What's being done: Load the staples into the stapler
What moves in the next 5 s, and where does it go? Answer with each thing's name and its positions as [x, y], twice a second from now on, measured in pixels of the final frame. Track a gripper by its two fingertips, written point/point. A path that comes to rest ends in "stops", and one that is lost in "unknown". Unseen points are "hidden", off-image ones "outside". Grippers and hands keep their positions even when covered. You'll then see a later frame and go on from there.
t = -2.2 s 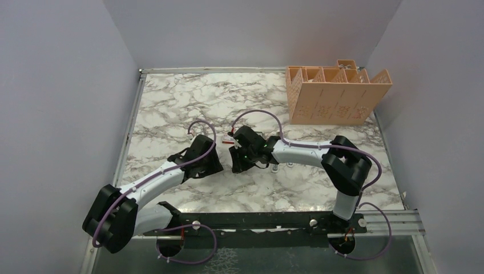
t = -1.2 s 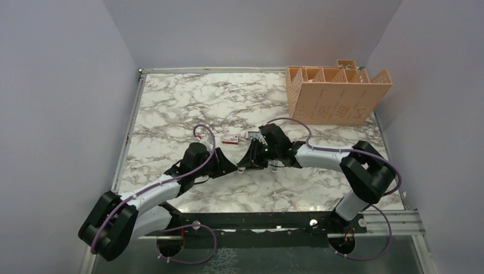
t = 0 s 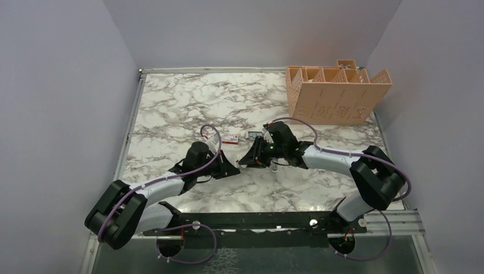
small white stapler: [241, 163] [244, 160] [241, 158] [239, 160] [237, 160] [238, 160] [239, 156] [239, 157] [239, 159] [236, 154] [230, 153]
robot's left gripper: [239, 171]/[239, 171] [239, 168]/[239, 168] [238, 171]/[238, 171] [238, 165]/[238, 165] [239, 164]/[240, 164] [239, 163]/[239, 163] [238, 165]/[238, 165] [238, 167]/[238, 167] [239, 165]/[239, 165] [228, 161]/[238, 159] [189, 135]/[209, 129]
robot's right gripper: [241, 162]/[244, 164] [248, 152]/[252, 153] [246, 142]/[256, 144] [242, 146]/[254, 148] [234, 159]/[245, 159] [241, 156]/[245, 156] [246, 141]/[252, 142] [241, 148]/[253, 150] [235, 152]/[244, 154] [235, 150]/[240, 151] [225, 155]/[230, 155]

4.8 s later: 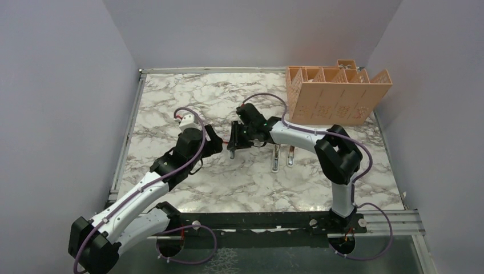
small white stapler: [232, 150] [227, 158] stops
robot's left gripper: [204, 143]/[221, 139] [173, 131]/[195, 122] [170, 133]/[193, 124] [173, 134]/[196, 126] [179, 135]/[202, 128] stops
robot's right gripper: [228, 149]/[233, 149] [223, 159]/[229, 158] [222, 159]/[233, 157] [241, 134]/[246, 134] [256, 134]/[261, 133] stops

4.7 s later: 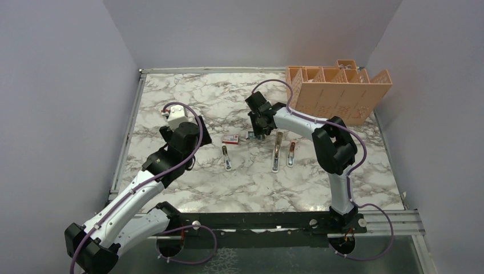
robot's right gripper: [257, 134]/[260, 134] [258, 136]/[261, 135] [258, 137]/[262, 136] [260, 137]/[263, 136] [254, 161]/[257, 160] [254, 168]/[258, 168] [252, 166]/[256, 165] [253, 168]/[258, 166] [255, 167]/[257, 166] [268, 153]/[270, 153] [275, 156]/[278, 156]

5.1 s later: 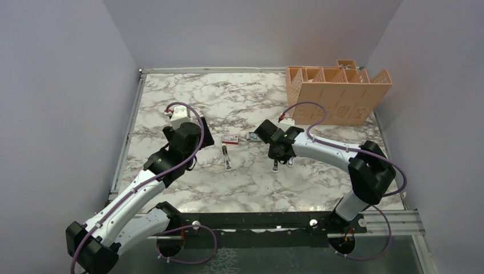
robot's right gripper: [276, 155]/[278, 156] [276, 156]/[279, 157] [276, 157]/[278, 157] [276, 157]/[278, 157] [275, 158]/[278, 158] [275, 157]/[278, 158] [276, 159]/[278, 160] [275, 160]/[279, 161] [269, 153]/[276, 153] [259, 138]/[264, 138] [253, 135]/[260, 135]

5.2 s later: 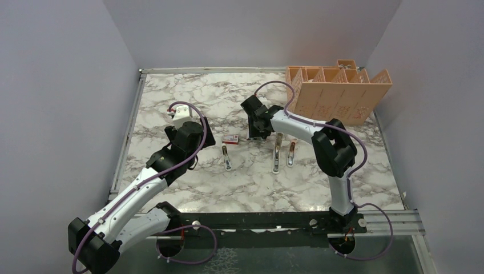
strip of staples: hidden hidden hidden hidden hidden [255, 156] [250, 172] [251, 170] [251, 170] [252, 170] [255, 167]
robot's right gripper: [253, 136]/[260, 135] [253, 137]/[257, 136] [253, 137]/[257, 136] [253, 137]/[256, 137] [254, 137]/[257, 137] [253, 157]/[256, 157] [250, 171]/[254, 170] [246, 168]/[253, 167] [248, 169]/[253, 168] [250, 169]/[253, 168] [254, 163]/[257, 162]

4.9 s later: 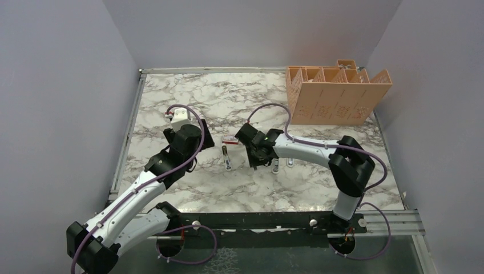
strip of staples: [255, 167] hidden [295, 180] hidden hidden hidden [295, 180] stops
robot's left gripper: [186, 138]/[208, 133] [190, 136]/[212, 131] [197, 136]/[219, 132] [198, 137]/[220, 133] [199, 141]/[219, 137] [198, 140]/[219, 137] [198, 140]/[219, 136] [198, 140]/[219, 136] [198, 140]/[219, 137] [206, 144]/[226, 142] [218, 160]/[235, 157]
robot's right gripper: [253, 165]/[256, 164] [269, 158]/[273, 158] [286, 156]/[290, 156] [292, 168]/[300, 169] [297, 181]/[302, 182] [296, 177]/[300, 178] [299, 174]/[303, 175] [297, 174]/[301, 175] [297, 176]/[297, 176] [290, 176]/[290, 176] [289, 176]/[297, 177]

